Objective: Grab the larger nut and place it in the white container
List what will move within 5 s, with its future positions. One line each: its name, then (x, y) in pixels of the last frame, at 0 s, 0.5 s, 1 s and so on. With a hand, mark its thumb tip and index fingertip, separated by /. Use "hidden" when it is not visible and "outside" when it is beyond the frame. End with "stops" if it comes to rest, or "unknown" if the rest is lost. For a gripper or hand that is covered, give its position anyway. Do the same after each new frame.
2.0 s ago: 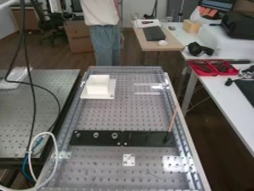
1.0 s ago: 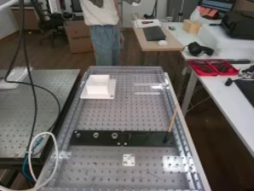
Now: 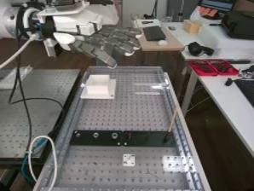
white and grey robot hand: (115, 40)/(141, 33) (103, 73)/(125, 77) (94, 101)/(106, 103) (89, 117)/(102, 120) (91, 123)/(100, 125) (92, 129)/(101, 131) (93, 131)/(102, 131) (94, 132)/(102, 131) (94, 133)/(102, 131) (93, 134)/(101, 133) (93, 135)/(100, 134)
human hand, black glove on the left: (106, 1)/(114, 3) (104, 12)/(110, 15) (104, 23)/(108, 25) (104, 29)/(108, 32) (103, 32)/(107, 36) (104, 34)/(108, 37) (104, 35)/(108, 38) (104, 36)/(108, 39) stops
human hand, bare on the right: outside outside (118, 22)/(120, 25) (117, 16)/(118, 18) outside (117, 33)/(118, 37) stops

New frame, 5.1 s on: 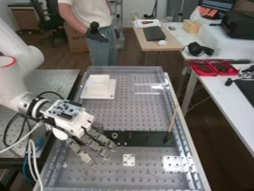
medium silver hex nut: hidden hidden hidden hidden hidden hidden (105, 72) hidden hidden (105, 84) (105, 84)
white and grey robot hand: (93, 135)/(100, 134) (94, 135)/(100, 134) (94, 135)/(100, 134) (95, 131)/(101, 130) (98, 113)/(104, 112) (102, 83)/(108, 81) (101, 71)/(108, 71) (99, 74)/(108, 73) (97, 79)/(111, 77) (100, 57)/(122, 48) (105, 36)/(131, 27)
human hand, black glove on the left: (104, 37)/(108, 41) (104, 37)/(109, 41) (105, 37)/(109, 40) (106, 34)/(110, 37) (107, 27)/(111, 29) (107, 19)/(112, 20) (106, 18)/(111, 19) (105, 18)/(110, 20) (104, 17)/(110, 19) (106, 4)/(113, 4) outside
human hand, bare on the right: (116, 33)/(118, 38) (116, 33)/(118, 38) (117, 33)/(118, 38) (117, 33)/(118, 38) (117, 33)/(118, 37) outside (110, 14)/(113, 15) (107, 13)/(111, 14) (107, 13)/(111, 14) (137, 31)/(143, 31) (146, 34)/(154, 34)

